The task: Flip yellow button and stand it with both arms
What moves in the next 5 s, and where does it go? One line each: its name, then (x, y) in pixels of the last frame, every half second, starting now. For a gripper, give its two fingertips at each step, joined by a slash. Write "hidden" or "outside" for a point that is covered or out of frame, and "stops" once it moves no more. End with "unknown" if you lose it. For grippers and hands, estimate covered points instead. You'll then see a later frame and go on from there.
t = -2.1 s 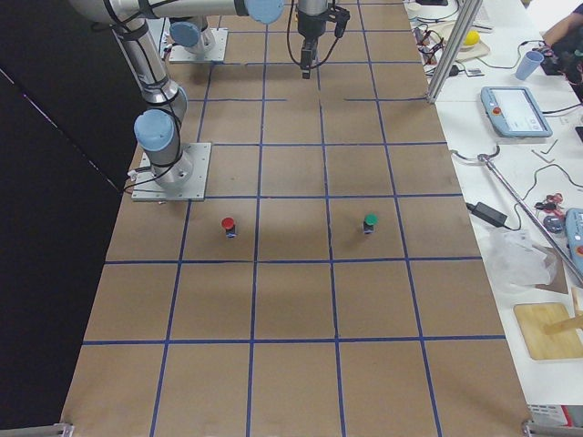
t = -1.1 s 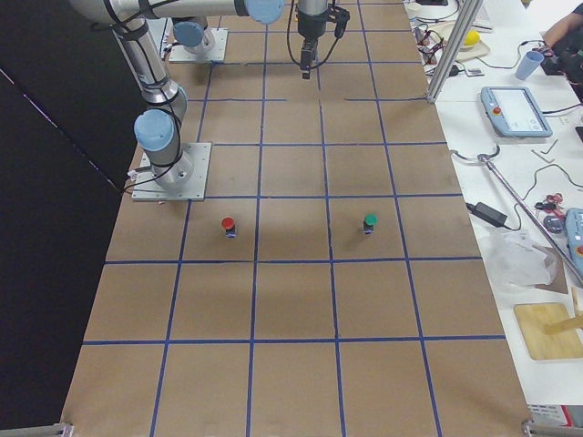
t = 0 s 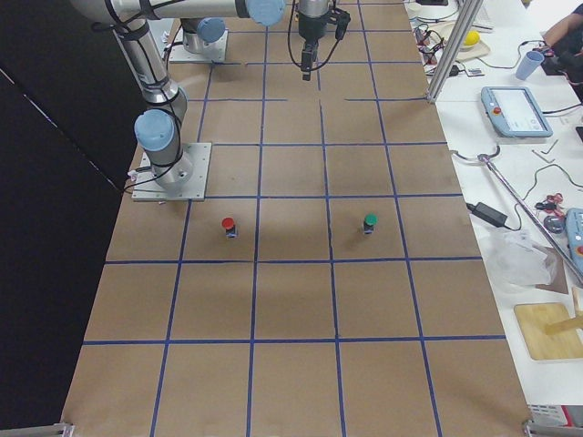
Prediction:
robot's left gripper: outside/(301, 6) (305, 6)/(297, 12) (304, 9)/(295, 15) (302, 12)/(296, 16) (301, 9)/(297, 12) (306, 6)/(302, 9) (305, 7)/(301, 6) (306, 0)/outside outside stops
robot's right gripper: (312, 63)/(306, 80) (312, 63)/(306, 81) (311, 64)/(305, 81) (310, 63)/(304, 80) (306, 59)/(300, 76) (304, 57)/(297, 74) (310, 43)/(296, 63) (319, 10)/(300, 33) outside/(299, 13) outside outside

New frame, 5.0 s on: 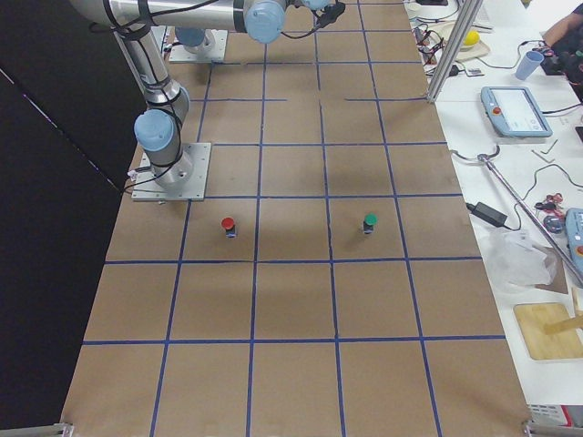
yellow push button: hidden hidden hidden hidden hidden hidden hidden hidden (326, 65) (315, 103) (305, 141)
robot's left gripper: outside outside outside outside outside outside outside (301, 4)/outside (298, 15)/(299, 4) (300, 2)/(299, 6) outside
robot's right gripper: outside outside outside outside outside outside outside (338, 21)/(328, 28) (332, 59)/(323, 67) (323, 97)/(315, 104) (310, 144)/(301, 148)

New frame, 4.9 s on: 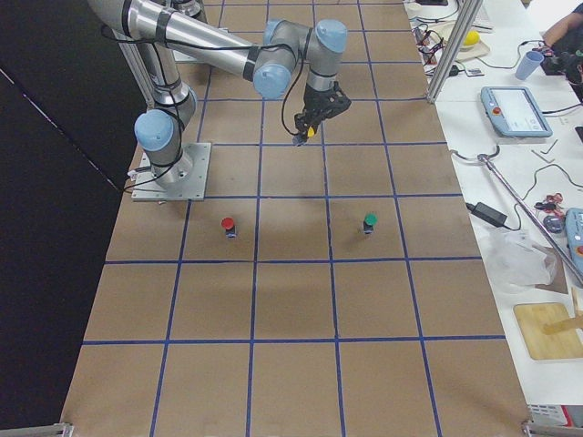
yellow push button: (305, 136) (304, 160) (302, 185) (301, 209) (304, 218) (303, 219) (301, 219) (300, 220) stops
robot's right gripper: (312, 133)/(304, 138) (304, 172)/(294, 175) (307, 193)/(296, 196) (307, 209)/(296, 212) (312, 219)/(300, 221) (311, 219)/(299, 222) (308, 219)/(297, 221) (307, 219)/(293, 222) (309, 213)/(284, 218) (309, 194)/(283, 199) (321, 156)/(298, 166)

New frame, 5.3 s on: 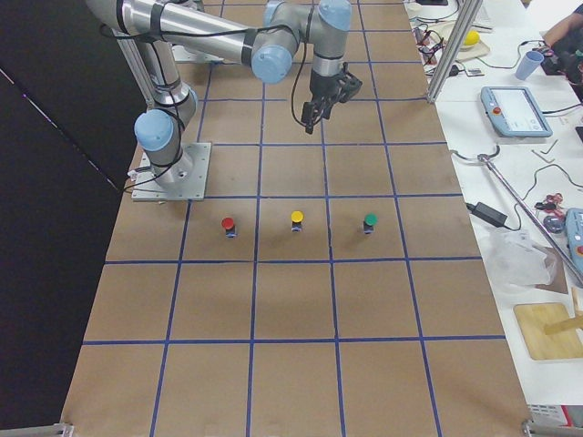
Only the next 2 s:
robot's right gripper: (325, 120)/(308, 133) (305, 71)/(296, 87) (294, 65)/(289, 82) (298, 70)/(293, 88) (298, 69)/(293, 87)

